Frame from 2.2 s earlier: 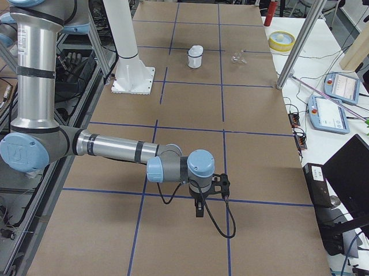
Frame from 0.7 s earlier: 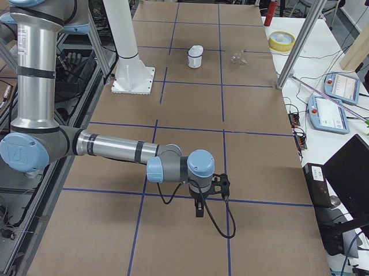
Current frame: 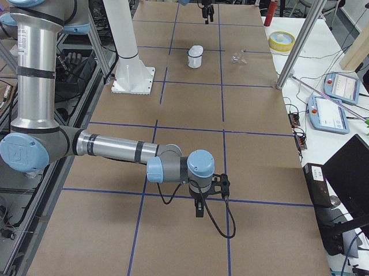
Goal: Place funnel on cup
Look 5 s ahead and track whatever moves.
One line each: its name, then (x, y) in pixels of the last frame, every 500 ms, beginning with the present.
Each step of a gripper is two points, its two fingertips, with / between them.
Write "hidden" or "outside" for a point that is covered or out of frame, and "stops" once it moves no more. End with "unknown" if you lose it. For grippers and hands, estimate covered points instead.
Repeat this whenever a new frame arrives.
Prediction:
white cup lid: (196, 51) (196, 51) (196, 51) (196, 51) (196, 51) (196, 51) (196, 51) (196, 51) (196, 51) (196, 50) (198, 40)
robot's left gripper: (210, 26)/(206, 29) (197, 39)/(196, 45) (193, 44)/(193, 51) (193, 47)/(193, 53) (193, 47)/(193, 53) (193, 48)/(193, 53) (193, 48)/(193, 53) (193, 48)/(193, 53) (193, 49)/(193, 53) (194, 49)/(194, 52) (197, 39)/(196, 41)

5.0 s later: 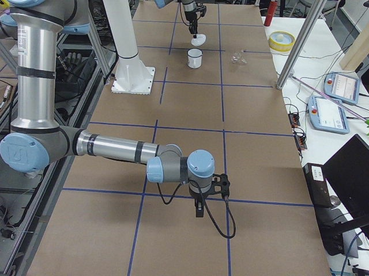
white cup lid: (198, 40) (195, 43) (191, 46) (187, 50) (187, 52) stops
robot's left gripper: (196, 38)/(195, 41) (191, 36)/(190, 39) (188, 45)/(186, 48) (186, 48)/(184, 50) (186, 49)/(185, 51) (189, 45)/(184, 51) (206, 34)/(204, 39) (218, 37)/(221, 38) (231, 52)/(237, 49) (236, 58)/(243, 55) (240, 55)/(245, 53)

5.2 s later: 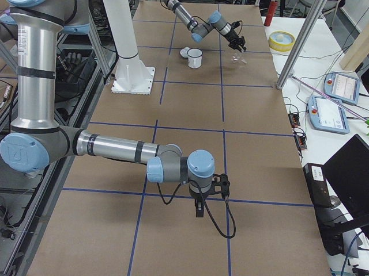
clear funnel: (238, 57) (238, 57) (231, 50) (224, 40) (216, 31) (209, 35) (202, 39) (197, 43) (196, 47) (195, 51) (195, 51)
robot's left gripper: (241, 54)/(245, 52) (241, 55)/(245, 53) (244, 50)/(244, 50) (236, 39)/(236, 39) (219, 31)/(219, 31) (208, 36)/(208, 37) (201, 47)/(201, 47) (197, 54)/(197, 55) (195, 57)/(195, 57) (195, 57)/(195, 59) (205, 42)/(203, 49)

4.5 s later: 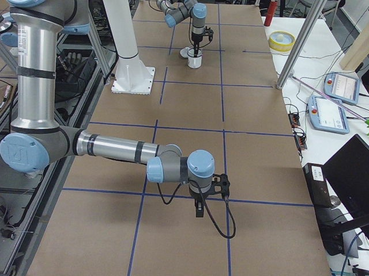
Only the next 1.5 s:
robot's left gripper: (195, 57)/(195, 59) (204, 43)/(202, 50) (218, 17)/(213, 23) outside/(209, 4)

